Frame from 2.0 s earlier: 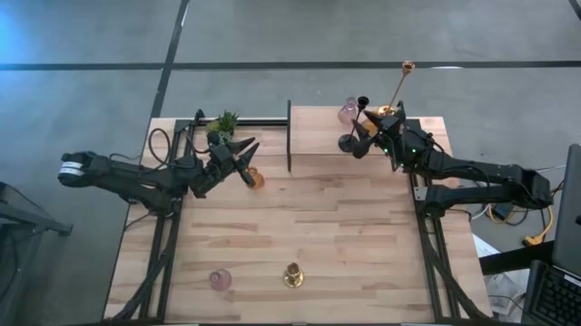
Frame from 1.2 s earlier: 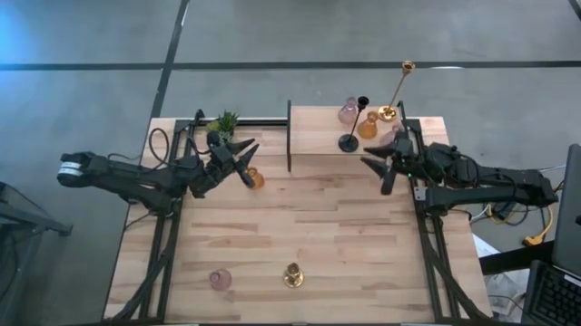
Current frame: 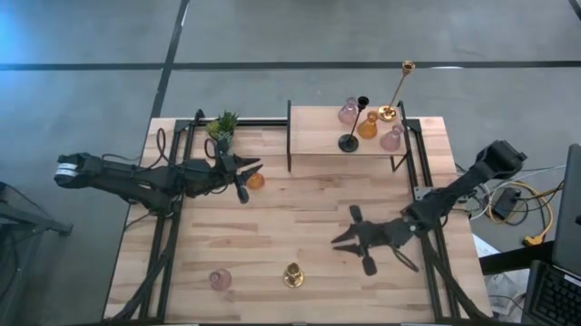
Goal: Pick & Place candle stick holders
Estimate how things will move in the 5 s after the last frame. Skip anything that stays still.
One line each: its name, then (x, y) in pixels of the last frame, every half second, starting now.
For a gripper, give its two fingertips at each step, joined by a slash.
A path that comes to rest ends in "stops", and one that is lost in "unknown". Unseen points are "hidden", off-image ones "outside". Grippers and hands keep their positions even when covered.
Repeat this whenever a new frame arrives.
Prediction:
gold candlestick holder: (293, 274) (293, 274) (293, 274) (295, 265) (296, 246) (293, 239) (291, 232) (290, 226) stops
robot's left gripper: (259, 158)/(262, 164) (259, 164)/(261, 169) (259, 166)/(261, 170) (262, 174)/(264, 179) (275, 194)/(275, 199) (288, 217)/(286, 222) (289, 225)/(285, 231) (288, 221)/(285, 227) (290, 218)/(287, 224) stops
robot's right gripper: (332, 247)/(331, 243) (315, 266)/(312, 256) (292, 278)/(290, 269) (290, 275)/(290, 274) (286, 234)/(286, 234) (281, 220)/(281, 220) stops

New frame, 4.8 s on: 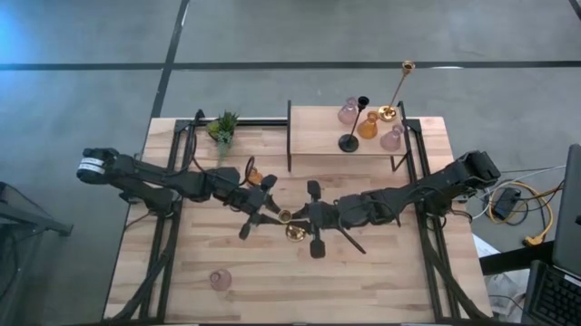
gold candlestick holder: (291, 226) (290, 224) (288, 221) (286, 219) (286, 219) (289, 209) (303, 160) (309, 118) (307, 104) (305, 97) (302, 91)
robot's left gripper: (288, 217)/(286, 222) (289, 215)/(287, 221) (290, 214)/(287, 220) (290, 214)/(288, 218) (289, 215)/(289, 216) (292, 208)/(291, 209) (307, 151)/(307, 152) (310, 105)/(310, 106) (307, 83)/(308, 84) (305, 79)/(305, 80) (302, 80)/(303, 80)
robot's right gripper: (282, 220)/(282, 220) (282, 220)/(282, 219) (280, 213)/(280, 213) (279, 211)/(279, 211) (279, 211)/(279, 211) (300, 210)/(301, 199) (335, 194)/(337, 187) (360, 195)/(361, 191) (375, 199)/(376, 196) stops

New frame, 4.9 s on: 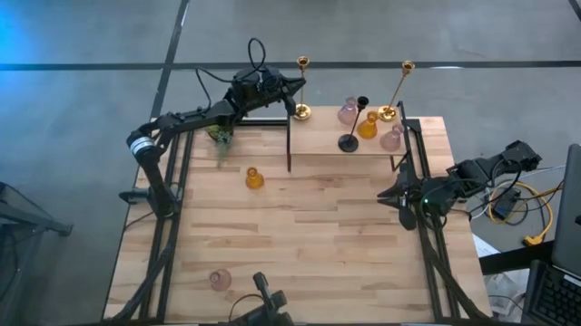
robot's left gripper: (302, 80)/(303, 80) (301, 82)/(302, 82) (302, 82)/(303, 84) (303, 83)/(305, 87) (292, 82)/(297, 92) (261, 96)/(266, 106) (250, 139)/(253, 151) (243, 176)/(249, 185) (243, 180)/(249, 190) (243, 178)/(250, 186) (244, 174)/(252, 182)

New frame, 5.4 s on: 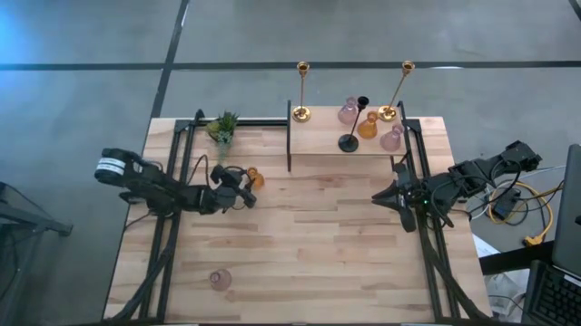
amber glass candle holder: (254, 178) (254, 178) (254, 178) (257, 174) (276, 161) (305, 143) (319, 128) (322, 123) (324, 121) stops
robot's left gripper: (247, 171)/(256, 178) (252, 168)/(260, 175) (255, 167)/(260, 171) (260, 163)/(264, 169) (274, 146)/(278, 153) (312, 129)/(316, 136) (322, 116)/(326, 122) (323, 112)/(327, 117) stops

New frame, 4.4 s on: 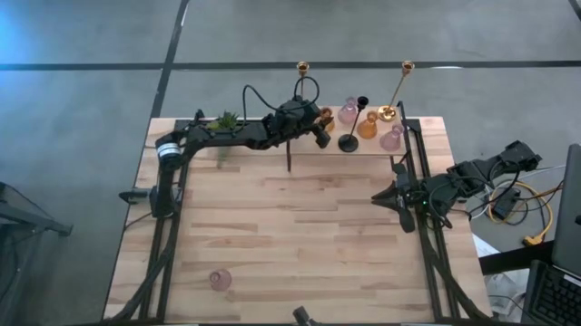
robot's left gripper: (325, 110)/(330, 116) (325, 110)/(329, 115) (329, 113)/(333, 118) (328, 114)/(332, 119) (326, 113)/(332, 121) (324, 112)/(332, 122) (323, 114)/(331, 124) (318, 114)/(327, 125) (310, 126)/(318, 137) (270, 159)/(276, 173) (224, 212)/(224, 227)

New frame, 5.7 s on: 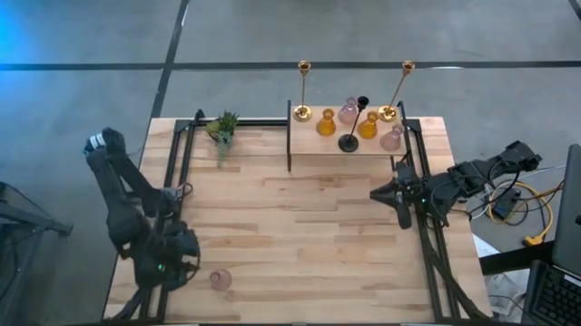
pink glass candle holder: (221, 279) (221, 279) (230, 278) (231, 276) (232, 274) (239, 263) (253, 243) (267, 222) (279, 198) (290, 168) (300, 138)
robot's left gripper: (198, 256)/(199, 268) (206, 282)/(208, 294) (219, 277)/(223, 288) (226, 270)/(229, 282) (229, 267)/(233, 279) (233, 263)/(235, 275) (236, 259)/(238, 267) (258, 229)/(262, 236) (291, 181)/(296, 188) (298, 137)/(303, 143) (300, 126)/(305, 132)

